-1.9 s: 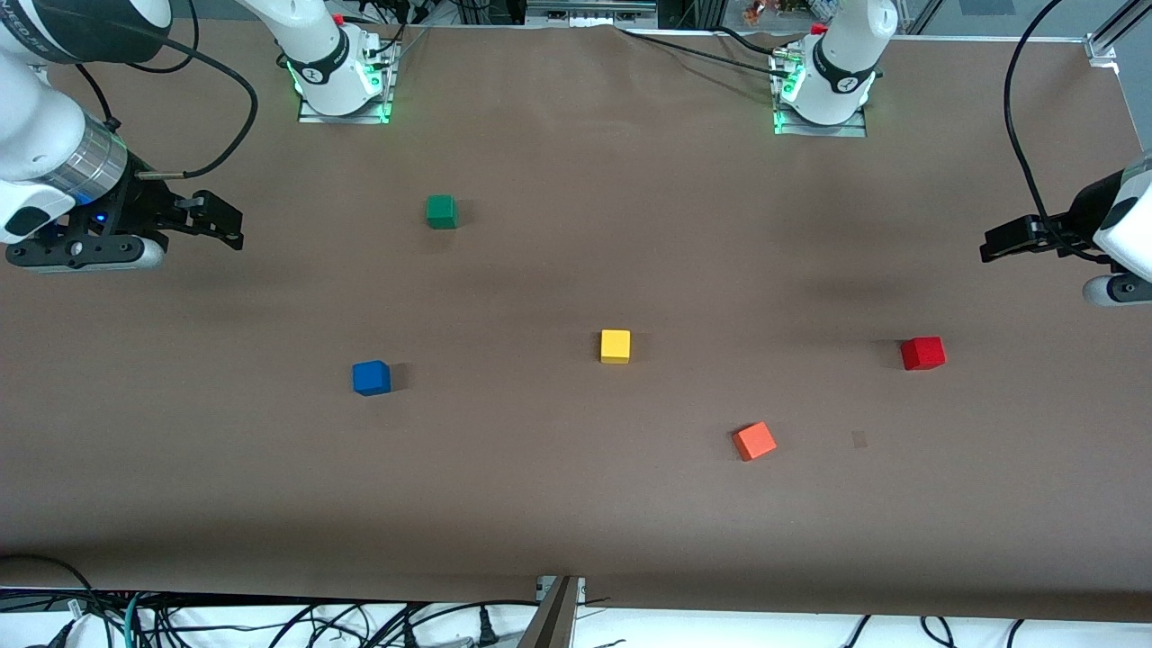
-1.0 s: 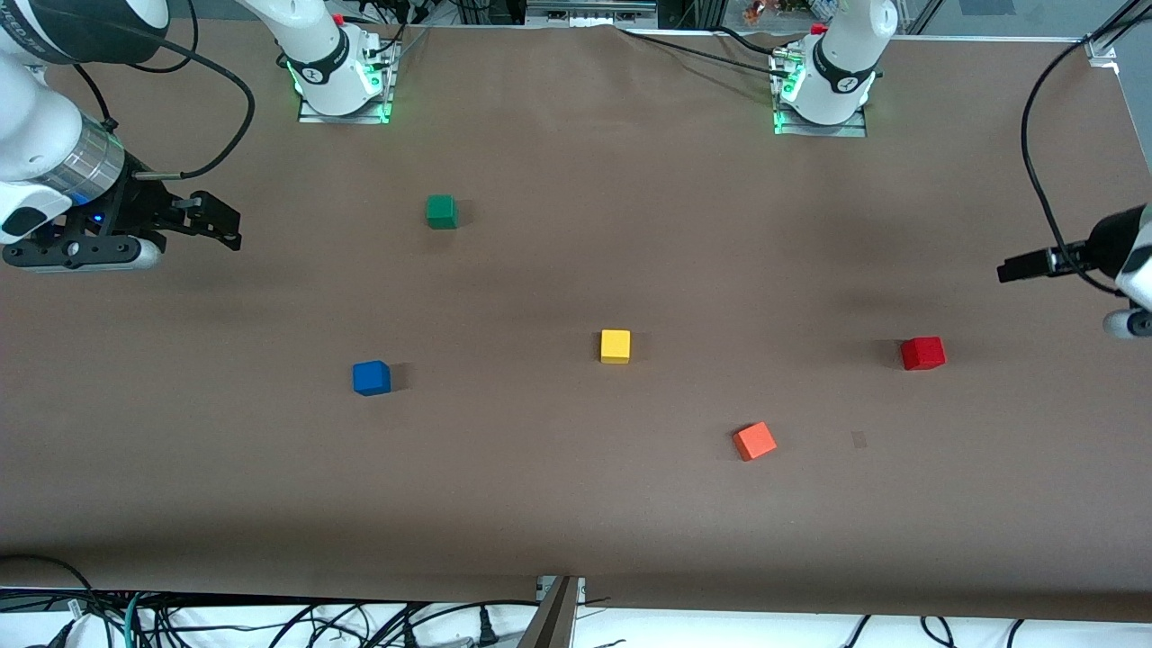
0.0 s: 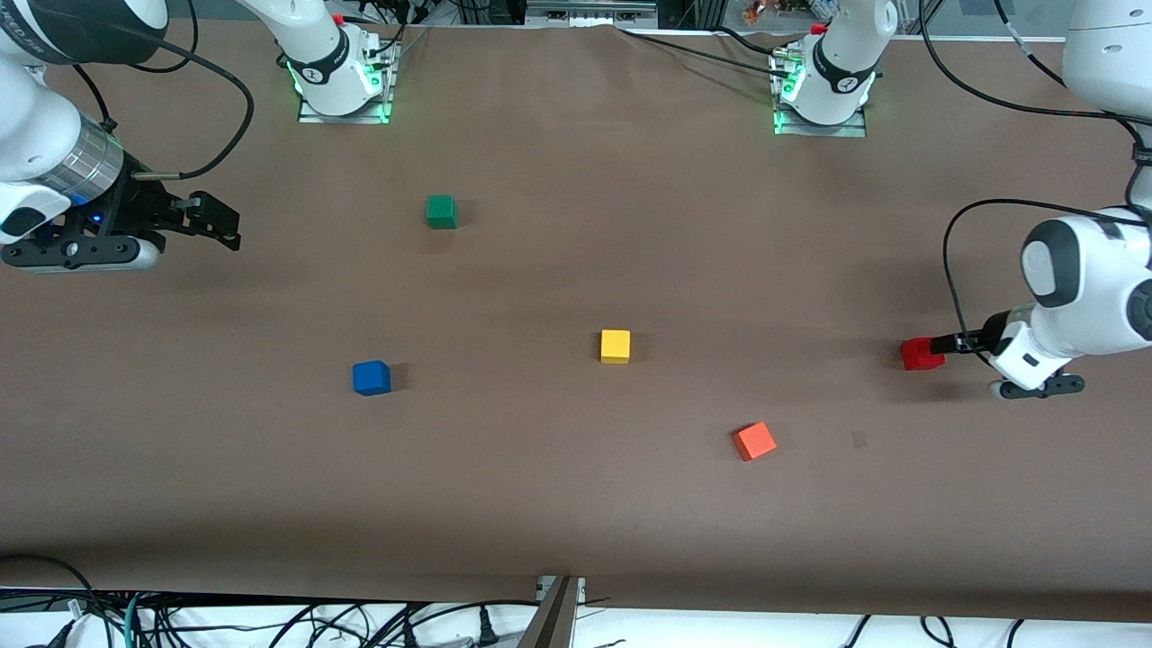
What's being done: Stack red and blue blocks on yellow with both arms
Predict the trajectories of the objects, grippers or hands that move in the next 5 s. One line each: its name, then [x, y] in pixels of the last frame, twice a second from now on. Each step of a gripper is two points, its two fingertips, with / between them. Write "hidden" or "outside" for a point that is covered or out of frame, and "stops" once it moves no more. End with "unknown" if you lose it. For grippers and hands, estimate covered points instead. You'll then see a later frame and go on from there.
red block: [923, 353] [923, 353] [923, 353] [913, 357] [868, 374] [781, 374] [655, 353] [630, 343] [619, 338] stops
robot's left gripper: [934, 349]/[982, 344] [910, 346]/[956, 342] [910, 351]/[956, 348] [916, 352]/[943, 351] [887, 376]/[916, 377] [762, 366]/[793, 368] [635, 344]/[666, 345] [608, 337]/[637, 338] [605, 334]/[634, 336] [603, 343]/[654, 344] [725, 391]/[788, 386]

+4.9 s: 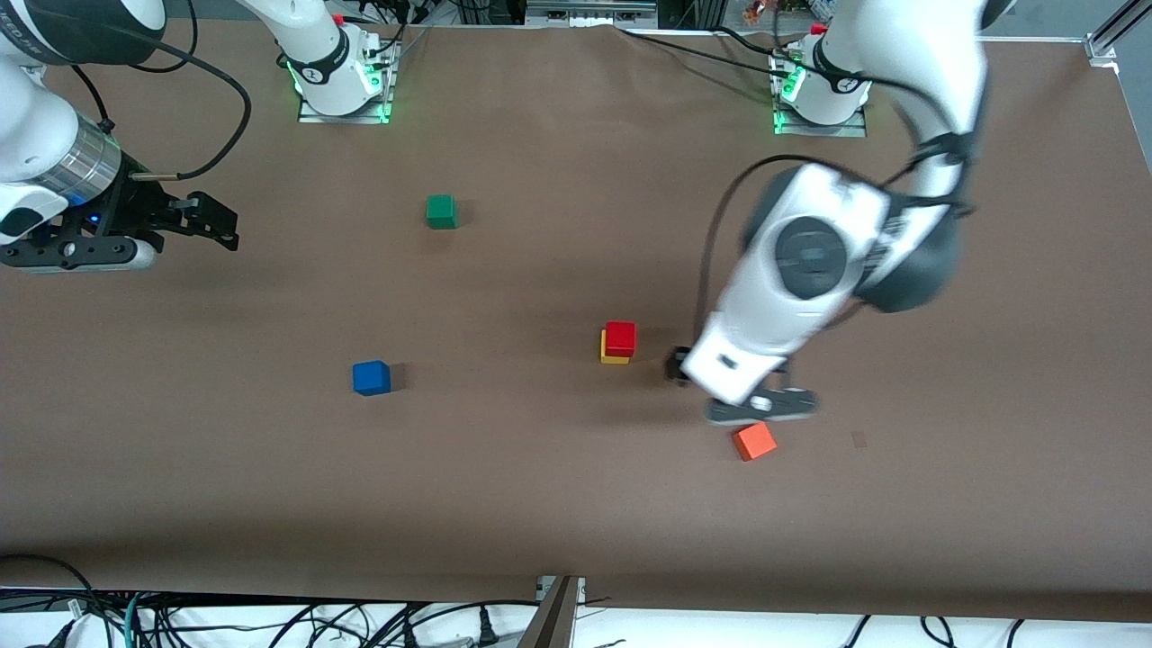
blue block: [371, 378] [371, 378] [371, 378] [371, 378] [371, 378] [371, 378] [380, 375] [401, 370] [443, 359] [550, 332] [605, 321]
robot's left gripper: [685, 380]/[746, 374] [880, 382]/[952, 379] [981, 345]/[1054, 340] [1008, 321]/[1082, 315] [978, 277]/[1050, 273] [963, 267]/[1032, 262] [972, 270]/[1042, 264] stops
robot's right gripper: [165, 246]/[233, 244] [164, 246]/[233, 244] [168, 249]/[236, 247] [231, 296]/[291, 294] [318, 380]/[369, 377] [342, 387]/[390, 383] [352, 376]/[391, 373] [361, 373]/[388, 371] [426, 350]/[456, 351] [550, 316]/[581, 321] [599, 297]/[629, 300]

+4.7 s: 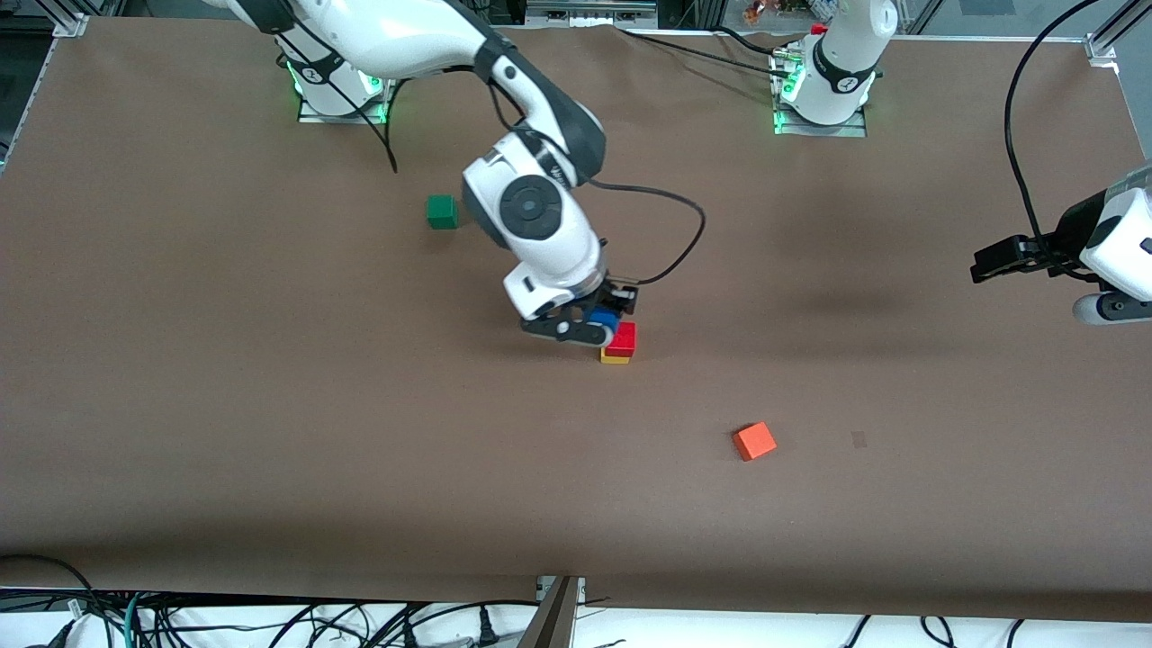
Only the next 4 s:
robot's right gripper: [588, 305]/[618, 310] [596, 301]/[626, 304] [597, 316]/[627, 319] [601, 321]/[631, 324] [600, 323]/[631, 325] [588, 322]/[640, 326] [530, 325]/[586, 336] [388, 298]/[447, 308] [239, 231]/[302, 236]

